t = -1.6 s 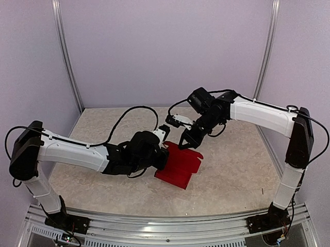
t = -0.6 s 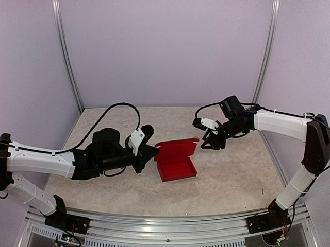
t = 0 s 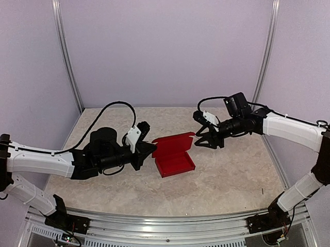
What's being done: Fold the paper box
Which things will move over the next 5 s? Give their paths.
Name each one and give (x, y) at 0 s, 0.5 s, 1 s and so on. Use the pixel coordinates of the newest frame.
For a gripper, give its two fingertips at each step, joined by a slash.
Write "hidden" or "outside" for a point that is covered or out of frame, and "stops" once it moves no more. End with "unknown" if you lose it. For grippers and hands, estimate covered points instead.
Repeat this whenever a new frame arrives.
red paper box: (174, 154) (175, 150) (175, 152) (173, 159) (171, 166) (172, 169) (174, 170) (175, 169) stops
robot's left gripper: (155, 146)/(156, 147) (156, 145)/(156, 145) (158, 143)/(162, 147) (153, 122)/(164, 134) (162, 154)/(165, 160) (166, 161)/(167, 162) stops
robot's right gripper: (196, 144)/(197, 135) (191, 144)/(192, 138) (190, 140)/(191, 139) (189, 150)/(189, 150) (188, 157)/(188, 156) (190, 156)/(189, 151) (192, 147)/(191, 142) (189, 154)/(187, 149) (191, 156)/(188, 150) stops

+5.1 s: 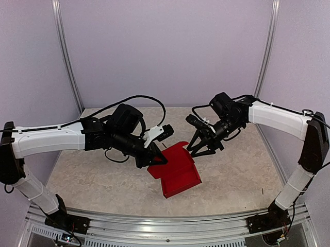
red paper box: (176, 169) (175, 170) (174, 172) (173, 174) (172, 176) (169, 179) (170, 176) (172, 167) (172, 166) (174, 166) (175, 165)
robot's left gripper: (166, 161)/(166, 161) (166, 162)/(167, 162) (166, 164)/(166, 165) (164, 167)/(164, 168) (164, 168)/(164, 168) (160, 170)/(160, 171) (156, 148)/(163, 163) (124, 159)/(136, 170) (142, 155)/(150, 167) (150, 157)/(155, 169) (147, 156)/(152, 169)
robot's right gripper: (191, 156)/(188, 150) (189, 158)/(186, 153) (185, 159)/(184, 156) (180, 161)/(179, 158) (178, 161)/(178, 157) (175, 165)/(174, 164) (174, 164)/(174, 164) (183, 153)/(182, 152) (183, 152)/(183, 152) (185, 151)/(185, 151) (185, 149)/(185, 149)

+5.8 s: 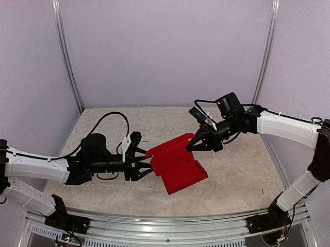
red paper box: (177, 163) (179, 164) (177, 161) (176, 160) (176, 160) (177, 162) (177, 161) (177, 161) (177, 160) (177, 158) (178, 154)
robot's left gripper: (152, 155)/(157, 167) (155, 160)/(159, 171) (158, 160)/(161, 172) (165, 157)/(168, 171) (142, 161)/(148, 174) (148, 155)/(152, 163) (153, 157)/(157, 166) (156, 158)/(158, 168) (160, 156)/(162, 165) (157, 152)/(159, 154) (159, 153)/(160, 153)

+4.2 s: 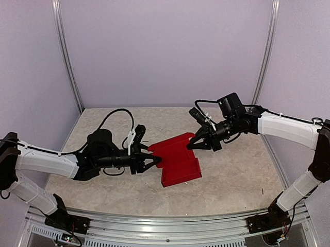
red paper box: (176, 160) (177, 157) (178, 152) (179, 159) (180, 166) (178, 168) (178, 173) (179, 176) (179, 176) (178, 174) (178, 170)
robot's left gripper: (158, 152)/(161, 159) (158, 153)/(160, 155) (160, 152)/(161, 152) (165, 160)/(165, 160) (163, 160)/(164, 161) (140, 152)/(145, 159) (155, 156)/(158, 161) (161, 160)/(163, 166) (158, 162)/(160, 169) (162, 166)/(164, 174) (156, 158)/(161, 167)
robot's right gripper: (188, 146)/(188, 146) (189, 145)/(189, 144) (192, 144)/(192, 139) (186, 153)/(186, 144) (185, 154)/(185, 153) (183, 156)/(183, 155) (184, 160)/(183, 160) (184, 161)/(184, 160) (184, 161)/(184, 160) (183, 159)/(183, 159) (183, 157)/(183, 156)

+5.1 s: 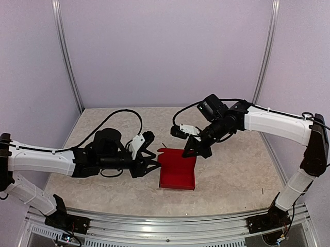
red paper box: (177, 169) (180, 166) (181, 165) (181, 163) (182, 162) (183, 160) (185, 161) (187, 163) (191, 166) (192, 165) (193, 167)
robot's left gripper: (156, 156)/(160, 165) (161, 161)/(166, 165) (160, 153)/(168, 161) (165, 151)/(169, 155) (168, 153)/(169, 155) (170, 152)/(171, 152) (174, 151)/(174, 151) (177, 154)/(178, 154) (180, 156)/(180, 156) (182, 155)/(182, 155) (182, 160)/(182, 160)
robot's right gripper: (183, 156)/(183, 155) (185, 154)/(185, 153) (186, 154)/(187, 153) (185, 153)/(185, 152) (186, 151)/(186, 151) (186, 151)/(186, 151) (189, 151)/(189, 150) (192, 154)/(192, 154) (195, 156)/(195, 156) (196, 155)/(196, 154) (196, 159)/(196, 159)

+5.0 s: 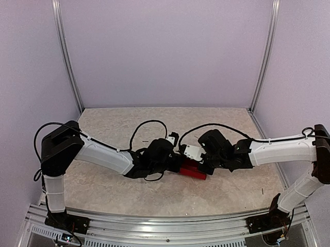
red paper box: (193, 167) (188, 177) (181, 181) (178, 181) (182, 163) (184, 157) (187, 157) (188, 157) (191, 157) (195, 160) (197, 163)
small black stick: hidden (164, 145) (164, 145) (164, 145) (164, 145) (166, 150) (168, 157) stops
robot's left gripper: (182, 160)/(182, 160) (174, 171)/(179, 172) (163, 187)/(174, 193) (133, 183)/(144, 188) (137, 142)/(147, 147) (169, 136)/(174, 142) (176, 141)/(179, 147) (181, 144)/(181, 145) (184, 147)/(185, 147) (188, 151)/(188, 151) (190, 152)/(190, 153)
robot's right gripper: (196, 159)/(196, 159) (190, 168)/(190, 168) (184, 171)/(184, 170) (182, 172)/(182, 172) (188, 146)/(188, 146) (193, 148)/(193, 147) (194, 148)/(194, 148) (195, 147)/(196, 147) (198, 148)/(199, 148) (202, 152)/(202, 152) (204, 152)/(204, 152)

